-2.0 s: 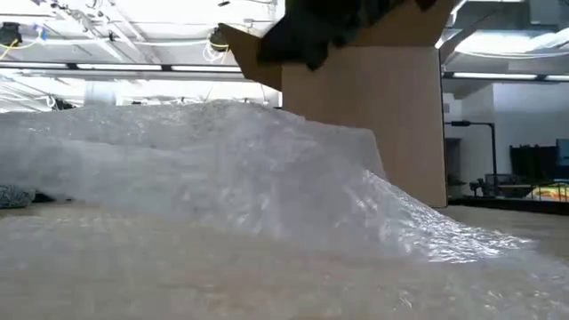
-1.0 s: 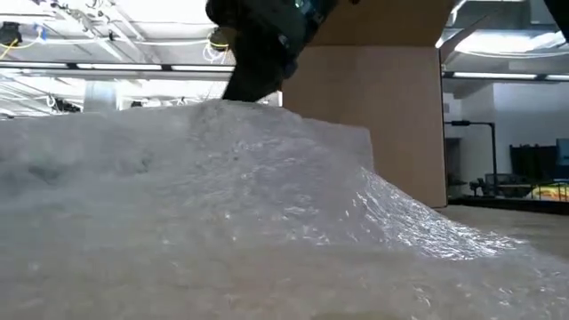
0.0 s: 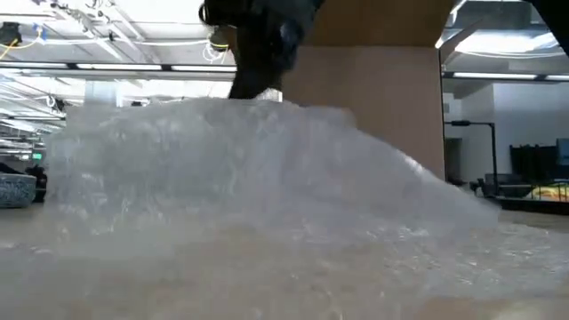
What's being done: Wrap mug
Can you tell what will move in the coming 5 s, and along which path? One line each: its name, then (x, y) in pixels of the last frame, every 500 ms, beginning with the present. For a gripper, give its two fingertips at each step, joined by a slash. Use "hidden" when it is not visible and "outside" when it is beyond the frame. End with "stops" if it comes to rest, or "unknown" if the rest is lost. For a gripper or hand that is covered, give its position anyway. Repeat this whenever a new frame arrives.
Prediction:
grey and white patterned mug: (263, 161) (259, 161) (254, 162) (256, 161) (261, 161) (265, 161) (270, 161) (275, 162) (277, 162) stops
clear bubble wrap sheet: (271, 197) (262, 189) (271, 184) (274, 183) (272, 183) (271, 183) (271, 183) (272, 179) stops
right gripper: (226, 107)/(233, 110) (236, 130)/(244, 133) (242, 143)/(250, 145) (245, 143)/(253, 145) (249, 141)/(257, 143) (254, 129)/(262, 131) (267, 101)/(274, 103) (272, 107)/(280, 109) (267, 85)/(275, 87) (266, 97)/(273, 99) (272, 115)/(281, 117)

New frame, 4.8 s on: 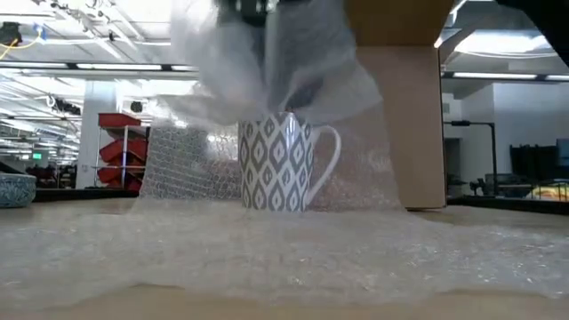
clear bubble wrap sheet: (276, 180) (276, 178) (276, 178) (276, 178) (276, 178) (276, 178) (276, 178) (274, 176) (272, 173) (261, 157) (240, 132)
left gripper: outside outside outside outside (25, 140)/(4, 135) outside (20, 220)/(2, 235) (78, 158)/(62, 172) (151, 80)/(136, 93) outside outside
right gripper: (268, 133)/(276, 135) (279, 88)/(288, 90) (285, 60)/(294, 63) outside outside (549, 195)/(567, 189) (561, 258)/(567, 252) (560, 219)/(567, 217) (556, 155)/(566, 157) (439, 112)/(448, 121) (367, 63)/(374, 74)

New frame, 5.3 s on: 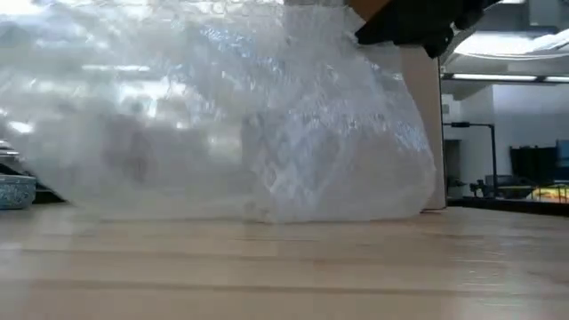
grey and white patterned mug: (284, 164) (284, 164) (284, 164) (284, 164) (284, 164) (289, 164) (290, 164) (296, 164) (312, 166) (319, 166) (321, 166)
clear bubble wrap sheet: (227, 117) (247, 123) (257, 126) (263, 133) (271, 142) (276, 143) (278, 139) (276, 146) (295, 149) (318, 139) (312, 144)
left gripper: outside (340, 20)/(331, 25) (311, 46)/(304, 50) (295, 94)/(288, 97) (293, 144)/(284, 146) (301, 138)/(293, 140) (310, 110)/(303, 112) (315, 137)/(307, 138) (338, 146)/(330, 147) (348, 100)/(341, 103) (341, 128)/(334, 131)
right gripper: (355, 35)/(360, 44) (349, 70)/(354, 78) (356, 93)/(361, 100) (363, 102)/(369, 108) (375, 105)/(383, 111) (417, 86)/(428, 91) (469, 25)/(480, 30) outside outside outside outside

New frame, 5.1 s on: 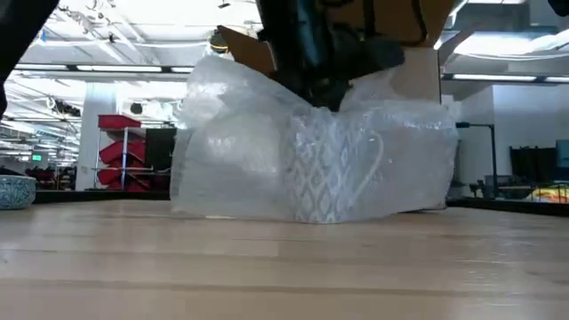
grey and white patterned mug: (321, 166) (318, 166) (320, 166) (328, 166) (327, 167) (325, 167) (325, 167) (327, 167) (340, 167) stops
clear bubble wrap sheet: (308, 147) (301, 146) (298, 144) (298, 140) (295, 142) (295, 144) (295, 146) (301, 150) (318, 155) stops
left gripper: (338, 146)/(330, 148) (336, 131)/(328, 133) (340, 126)/(332, 128) (353, 138)/(344, 140) (351, 97)/(342, 100) (353, 32)/(345, 36) (255, 61)/(247, 62) (282, 104)/(273, 105) (315, 116)/(306, 118) (316, 112)/(307, 114) (290, 89)/(282, 91)
right gripper: outside outside outside outside outside outside outside outside outside (361, 63)/(368, 70) (351, 97)/(360, 103)

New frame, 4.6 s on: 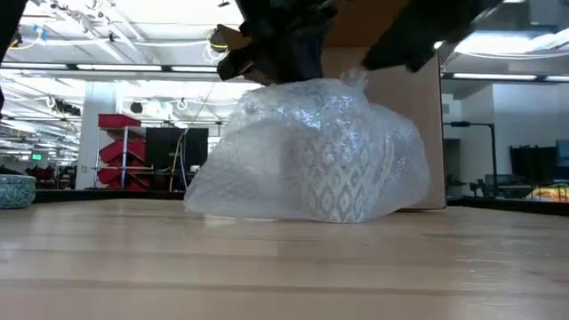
grey and white patterned mug: (340, 167) (338, 166) (340, 166) (351, 167) (339, 171) (353, 174) (388, 176) (391, 161) (366, 160) (340, 159) (324, 159)
clear bubble wrap sheet: (313, 153) (315, 152) (321, 151) (335, 151) (321, 140) (359, 135) (396, 127) (383, 110) (349, 121) (314, 132) (292, 139)
left gripper: (317, 111)/(308, 113) (283, 83)/(275, 85) (257, 60)/(249, 63) outside (197, 193)/(185, 196) (308, 178)/(300, 181) (306, 172)/(300, 177) (296, 84)/(290, 92) (238, 61)/(230, 65) (180, 39)/(169, 39) (145, 26)/(133, 23)
right gripper: (361, 63)/(368, 70) (349, 106)/(358, 111) (343, 142)/(353, 146) (357, 156)/(367, 160) (352, 165)/(360, 172) (371, 171)/(377, 179) (405, 166)/(411, 176) (410, 146)/(418, 156) (382, 129)/(392, 136) (354, 112)/(365, 117) (335, 102)/(346, 107)

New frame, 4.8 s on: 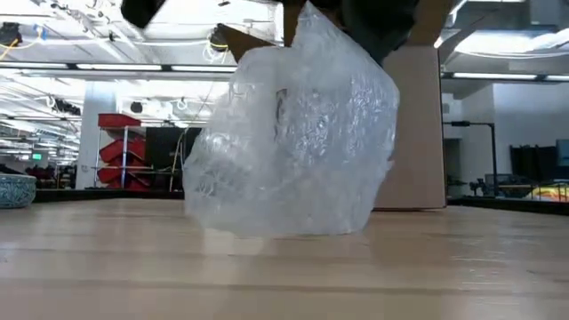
grey and white patterned mug: (325, 158) (324, 159) (324, 160) (324, 160) (325, 160) (325, 160) (333, 159) (344, 158) (344, 158) (343, 157) (348, 147)
clear bubble wrap sheet: (293, 139) (291, 139) (288, 139) (278, 145) (285, 144) (286, 144) (292, 142) (300, 140) (299, 139) (306, 139) (342, 128)
right gripper: (338, 101)/(349, 106) (330, 103)/(341, 108) (323, 105)/(333, 110) (326, 129)/(337, 132) (301, 57)/(310, 63) (324, 86)/(333, 90) (345, 105)/(355, 108) (350, 89)/(361, 93) (336, 59)/(347, 63) (338, 103)/(350, 106) (345, 61)/(357, 64)

